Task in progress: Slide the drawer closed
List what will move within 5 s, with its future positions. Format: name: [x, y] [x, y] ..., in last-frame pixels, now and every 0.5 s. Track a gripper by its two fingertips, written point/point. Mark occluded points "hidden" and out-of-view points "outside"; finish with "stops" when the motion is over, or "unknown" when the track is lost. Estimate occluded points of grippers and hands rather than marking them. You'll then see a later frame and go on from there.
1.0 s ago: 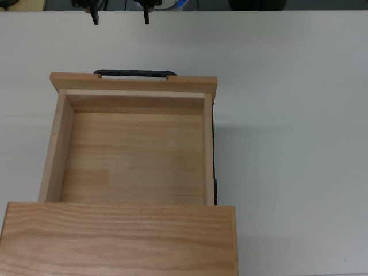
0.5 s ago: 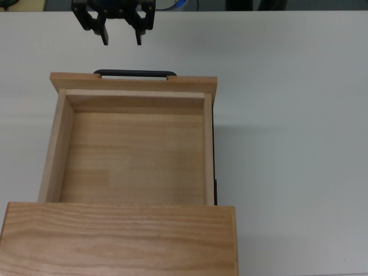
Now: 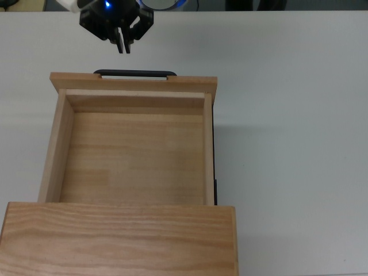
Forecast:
wooden drawer with black handle: [132, 144] [131, 149] [128, 177] [125, 215] [122, 247] [120, 265] [119, 270] stops
gripper: [122, 52]/[129, 52] [131, 83]/[132, 83] [130, 115]/[130, 115] [126, 156]/[126, 156] [124, 185]/[125, 185] [124, 204]/[125, 204] [122, 209]/[123, 209] [114, 157]/[114, 157] [112, 96]/[123, 97] [96, 73]/[132, 79] [87, 64]/[133, 72]

